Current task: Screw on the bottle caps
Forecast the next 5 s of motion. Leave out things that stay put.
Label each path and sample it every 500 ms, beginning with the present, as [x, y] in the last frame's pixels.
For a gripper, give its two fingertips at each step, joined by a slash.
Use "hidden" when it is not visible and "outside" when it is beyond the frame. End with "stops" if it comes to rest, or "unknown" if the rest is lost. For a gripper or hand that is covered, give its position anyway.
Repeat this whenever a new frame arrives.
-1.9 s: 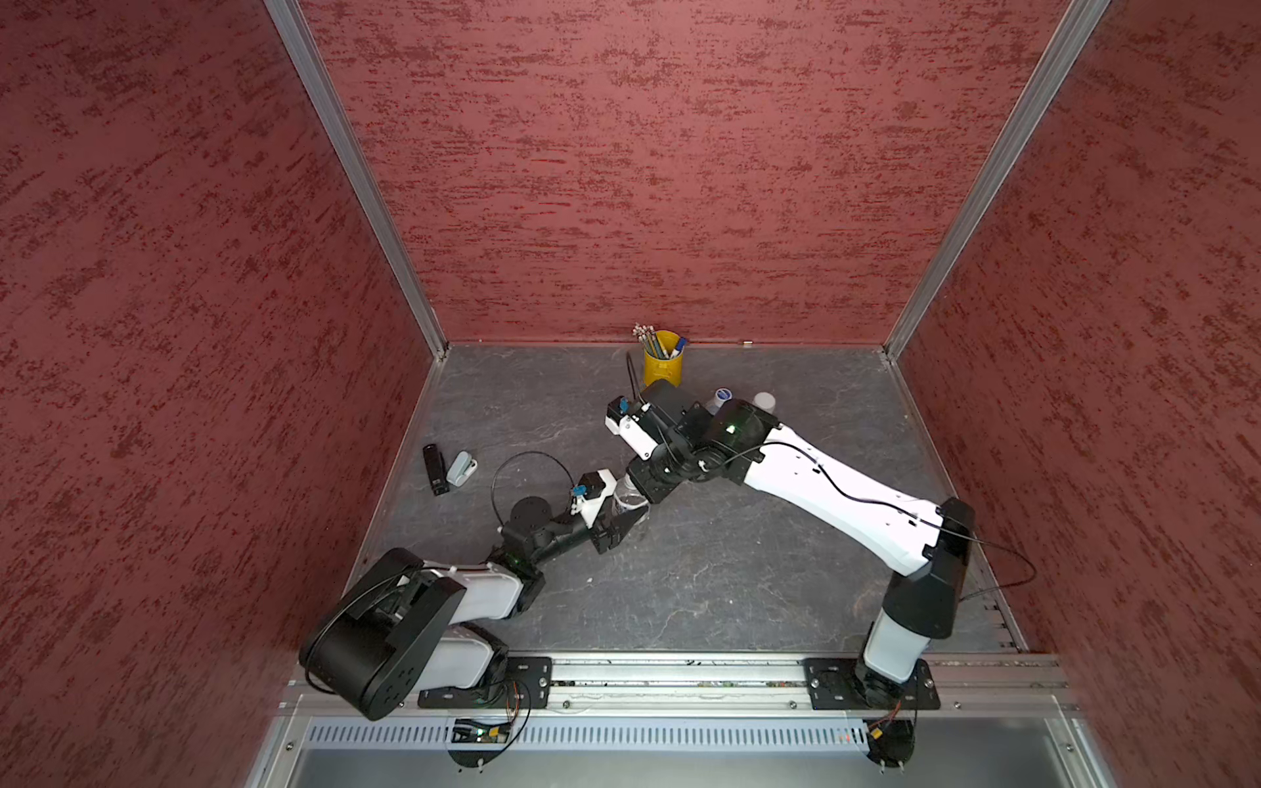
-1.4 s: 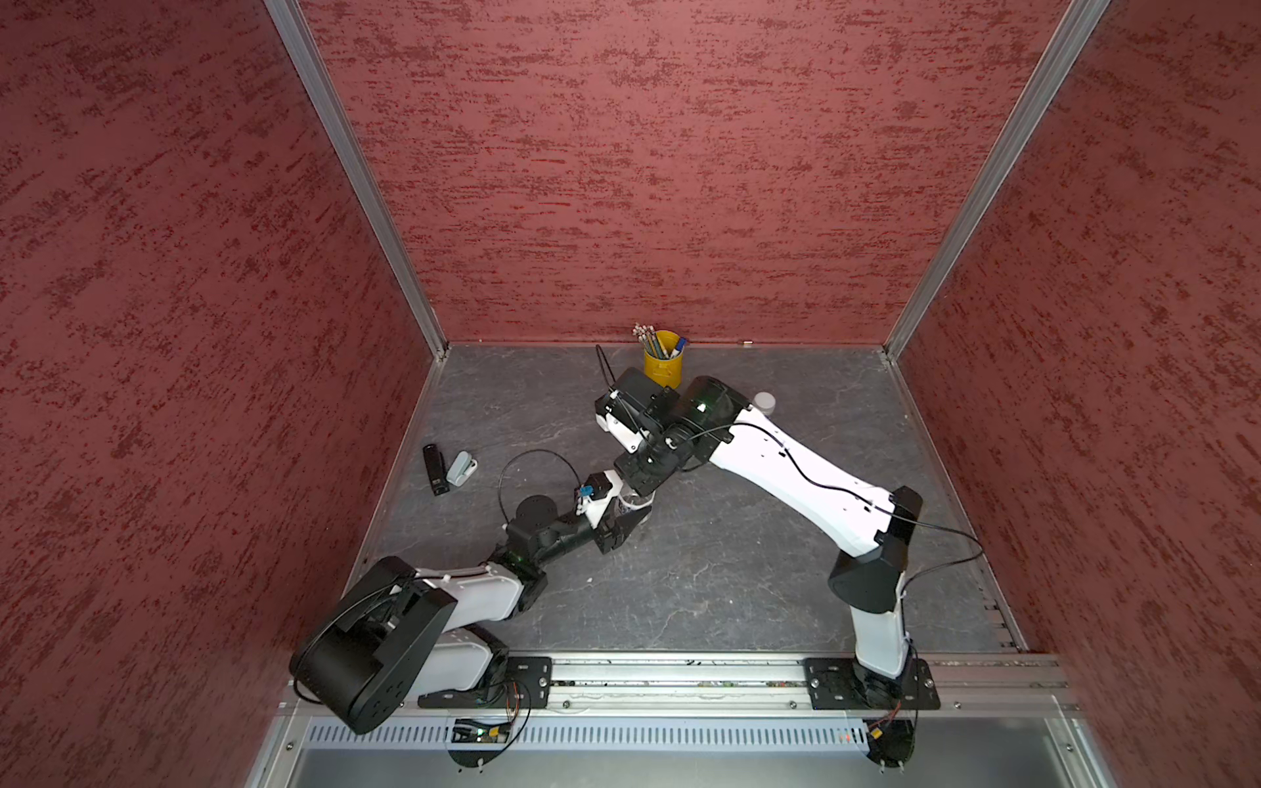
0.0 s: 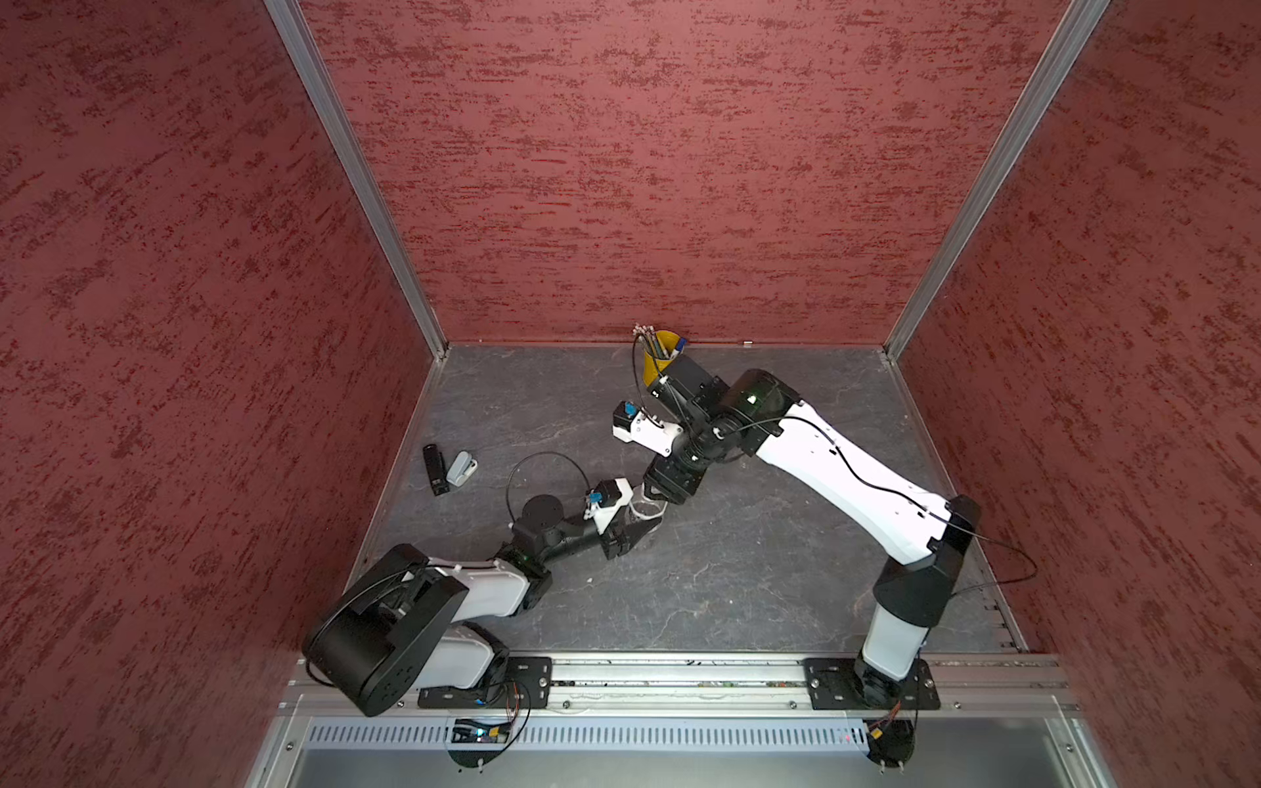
robot's right gripper: [650, 494]/[666, 465] [645, 500]/[656, 475] [649, 494]/[656, 479] [645, 485]/[665, 480] [630, 446]/[674, 442] [645, 490]/[664, 467] [648, 492]/[658, 481] [668, 488]/[683, 492] [664, 454]/[702, 460] [695, 507]/[702, 446] [670, 508]/[660, 469]

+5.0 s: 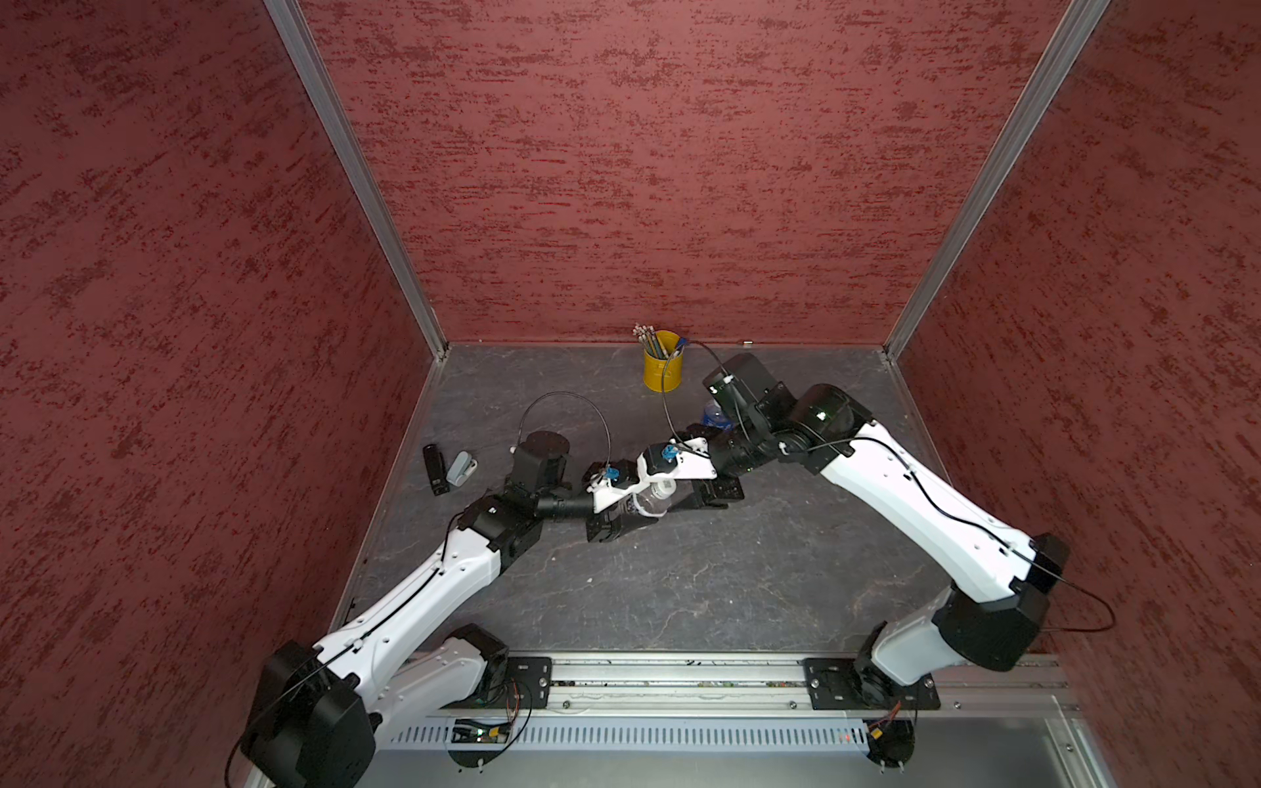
clear bottle with white cap: [650, 498] [646, 499] [632, 500] [631, 494] [631, 489] [632, 494] [634, 500] [622, 497] [618, 481] [618, 478] [626, 491]
robot's left gripper: [650, 484]/[656, 518] [650, 484]/[655, 519] [637, 476]/[651, 508] [638, 461]/[653, 493] [627, 472]/[638, 504] [638, 482]/[643, 516] [639, 484]/[644, 519] [626, 474]/[638, 507] [617, 458]/[630, 487] [617, 460]/[628, 492] [630, 474]/[636, 509]
robot's right gripper: [671, 508]/[661, 468] [665, 497]/[660, 479] [655, 479]/[666, 472] [663, 451]/[680, 467] [669, 478]/[680, 445] [667, 495]/[657, 462] [660, 492]/[654, 478] [649, 481]/[658, 473] [646, 458]/[655, 470] [657, 455]/[674, 429] [655, 490]/[646, 457]

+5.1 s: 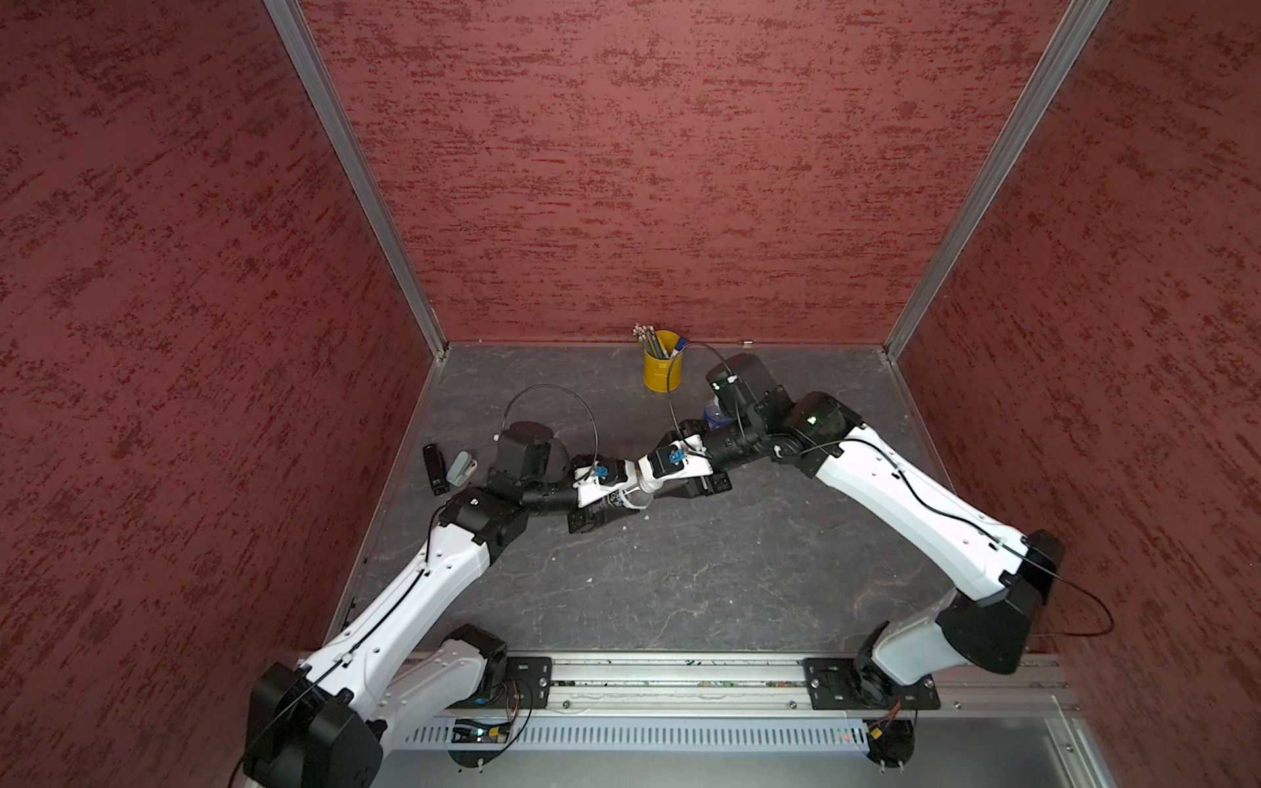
clear bottle with white cap: [628, 494] [628, 494] [623, 489] [634, 471] [635, 481] [636, 492] [636, 496] [636, 496] [630, 492] [643, 487] [654, 486]
robot's left gripper: [631, 475]/[636, 509] [633, 476]/[638, 510] [628, 467]/[639, 498] [636, 450]/[648, 477] [629, 470]/[636, 503] [635, 476]/[639, 510] [637, 480]/[642, 513] [639, 479]/[643, 512] [637, 475]/[643, 508] [630, 462]/[641, 491] [635, 457]/[651, 485]
robot's right gripper: [656, 495]/[646, 464] [652, 491]/[646, 476] [649, 476]/[659, 473] [665, 452]/[673, 464] [666, 433]/[689, 410] [672, 484]/[666, 447] [664, 486]/[655, 456] [666, 494]/[656, 472] [659, 487]/[656, 471] [653, 466]/[664, 470] [659, 424]/[676, 426]

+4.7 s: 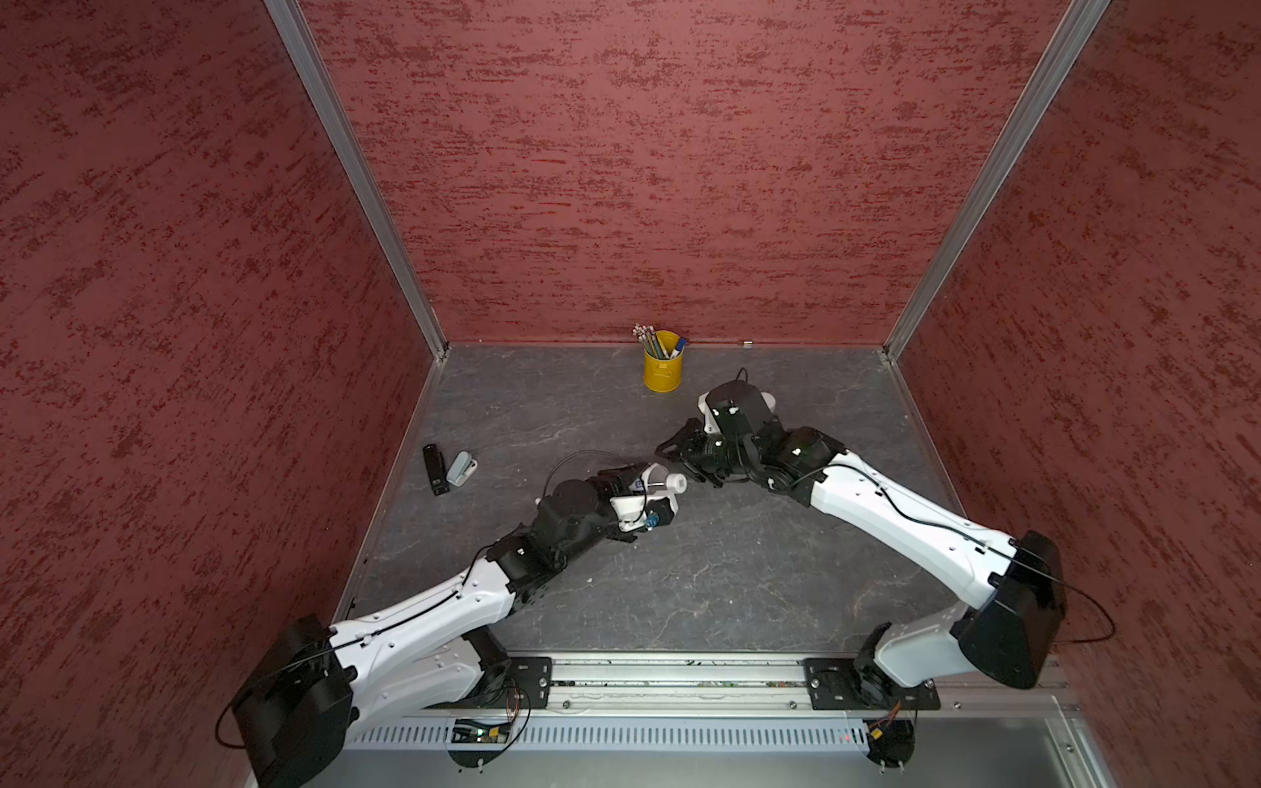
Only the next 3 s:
robot's left gripper: [645, 464]/[655, 494] [635, 459]/[653, 486] [642, 458]/[663, 486] [574, 448]/[617, 475] [516, 448]/[564, 455] [471, 447]/[519, 438] [470, 449]/[514, 441]
robot's right gripper: [657, 451]/[664, 457] [651, 435]/[670, 426] [637, 451]/[644, 443] [642, 468]/[650, 458] [630, 488]/[661, 446] [738, 461]/[788, 443] [800, 453]/[850, 455]

